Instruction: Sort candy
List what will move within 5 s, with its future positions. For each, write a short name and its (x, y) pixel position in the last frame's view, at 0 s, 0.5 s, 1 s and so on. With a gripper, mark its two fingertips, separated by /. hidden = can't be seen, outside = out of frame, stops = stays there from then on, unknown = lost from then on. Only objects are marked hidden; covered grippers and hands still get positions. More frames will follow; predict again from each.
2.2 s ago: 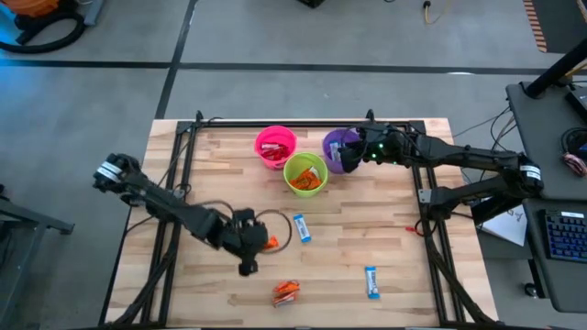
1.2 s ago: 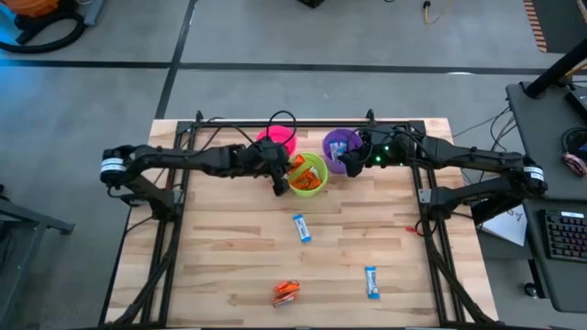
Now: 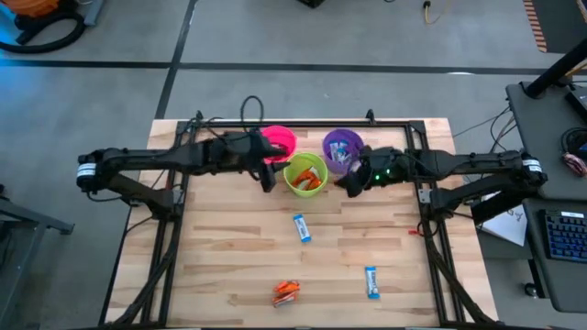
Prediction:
blue and white candy bar: (371, 282) (371, 282) (371, 282) (371, 282) (371, 282) (371, 282) (370, 279) (362, 261) (355, 243) (336, 221) (333, 218)
robot's left gripper: (286, 154)/(289, 163) (279, 161)/(281, 170) (274, 167)/(277, 177) stops
robot's right gripper: (335, 183)/(339, 181) (330, 221)/(335, 219) (370, 280)/(377, 277) (374, 289)/(381, 286) (373, 284)/(381, 282) (374, 285)/(377, 284) (364, 282)/(378, 278) (367, 280)/(370, 279) (370, 271)/(370, 271) (349, 227)/(349, 227) (342, 219)/(342, 218)

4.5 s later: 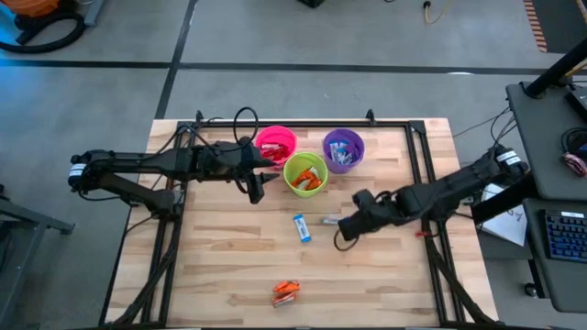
robot's left gripper: (275, 165)/(278, 174) (275, 165)/(278, 175) (273, 178)/(275, 187) (276, 168)/(280, 176) (276, 164)/(280, 172) (276, 162)/(280, 170) (276, 162)/(280, 170) (276, 163)/(280, 171) (274, 180)/(276, 188) (281, 206)/(281, 206) (296, 210)/(296, 210)
robot's right gripper: (349, 227)/(349, 227) (342, 219)/(342, 218) (334, 219)/(334, 215) (335, 218)/(337, 211) (336, 226)/(337, 217) (335, 223)/(335, 223) (336, 220)/(336, 220) (341, 216)/(341, 216) (344, 227)/(344, 227) stops

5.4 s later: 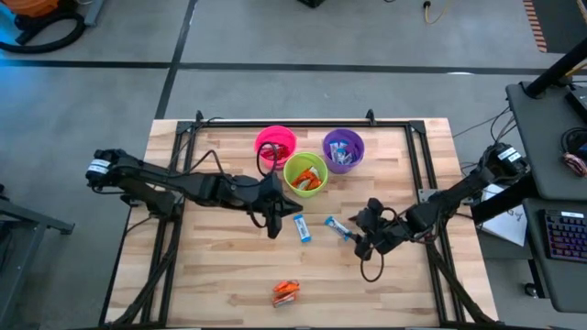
blue and white candy bar: (338, 228) (338, 228) (338, 229) (337, 233) (337, 215) (340, 168) (341, 146) stops
robot's left gripper: (301, 208)/(301, 208) (301, 206)/(301, 206) (301, 204)/(301, 204) (301, 205)/(301, 205) (300, 205)/(300, 205) (283, 217)/(283, 217) (272, 230)/(272, 230) (265, 242)/(265, 242) (256, 261)/(256, 263) (262, 270)/(261, 282) (275, 286)/(273, 297)
robot's right gripper: (344, 234)/(348, 221) (343, 232)/(346, 218) (336, 237)/(340, 226) (338, 236)/(338, 236) (335, 223)/(335, 223) (344, 159)/(344, 159) (343, 146)/(344, 145) (343, 147)/(349, 142) (340, 156)/(348, 149) (338, 164)/(346, 156) (338, 165)/(346, 156)

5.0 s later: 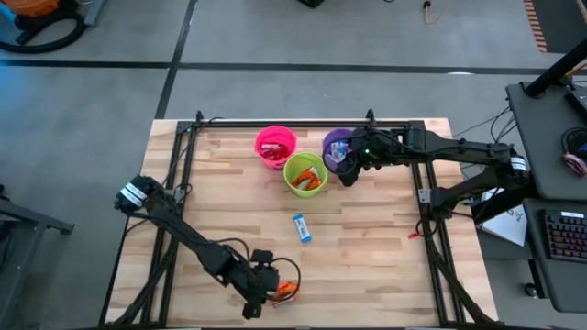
orange wrapped candy: (286, 288) (286, 288) (285, 284) (279, 262) (286, 206) (296, 170) (297, 172) (300, 177) stops
robot's left gripper: (275, 286)/(273, 297) (279, 287)/(278, 298) (281, 286)/(280, 291) (271, 273)/(271, 273) (280, 204)/(280, 204) (288, 168)/(288, 168) (291, 171)/(291, 171) (290, 165)/(291, 172) (279, 143)/(281, 151) (259, 124)/(261, 133) (250, 128)/(252, 135)
robot's right gripper: (338, 165)/(346, 156) (338, 167)/(346, 158) (337, 171)/(345, 162) (339, 178)/(345, 169) (334, 170)/(341, 160) (336, 158)/(344, 150) (338, 147)/(347, 141) (335, 152)/(344, 148) (324, 198)/(333, 194) (321, 227)/(331, 221) (302, 231)/(312, 226)

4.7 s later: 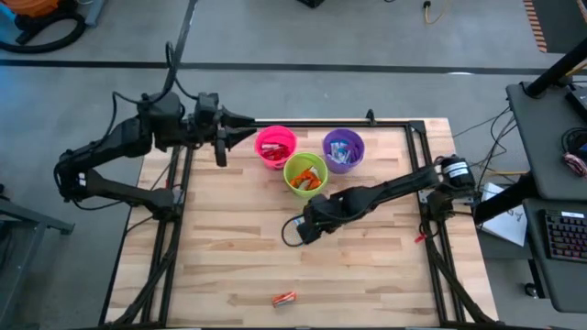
blue and white candy bar: (302, 228) hidden (302, 228) (301, 228) (300, 227) (299, 210) (325, 165) (341, 148) hidden (339, 148) (339, 148)
robot's left gripper: (254, 121)/(256, 129) (249, 140)/(251, 147) (249, 147)/(250, 155) (248, 149)/(250, 156) (248, 149)/(249, 156) (243, 156)/(244, 163) (246, 153)/(249, 160) (255, 152)/(258, 159) (259, 151)/(262, 158) (266, 183)/(268, 190) (266, 235)/(267, 243)
robot's right gripper: (310, 232)/(320, 227) (301, 230)/(311, 225) (299, 228)/(308, 223) (299, 232)/(304, 229) (299, 230)/(300, 230) (295, 218)/(296, 217) (337, 150)/(338, 150) (348, 138)/(349, 137) (344, 145)/(351, 140) (326, 165)/(327, 159) (330, 216)/(324, 207)

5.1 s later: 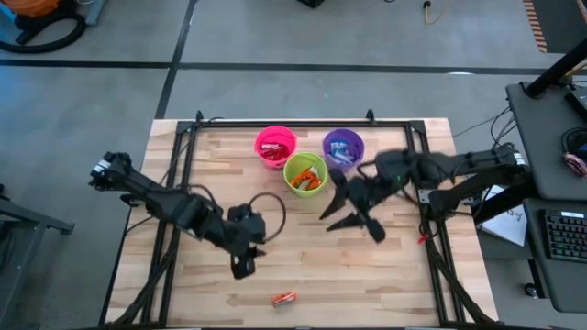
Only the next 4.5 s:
orange and silver wrapped candy: (284, 299) (284, 299) (284, 299) (284, 299) (283, 299) (281, 298) (279, 297) (287, 212) (297, 165) (302, 177)
robot's left gripper: (264, 242)/(265, 251) (259, 265)/(259, 274) (265, 287)/(265, 293) (275, 287)/(275, 301) (280, 292)/(280, 306) (281, 301)/(282, 307) (273, 298)/(273, 299) (284, 216)/(284, 217) (291, 168)/(292, 169) (294, 166)/(295, 171)
robot's right gripper: (328, 226)/(322, 217) (317, 225)/(316, 220) (316, 224)/(316, 220) (316, 224)/(316, 220) (317, 224)/(316, 221) (317, 224)/(316, 221) (318, 223)/(317, 220) (322, 208)/(322, 204) (321, 194)/(321, 190) (320, 184)/(321, 181)

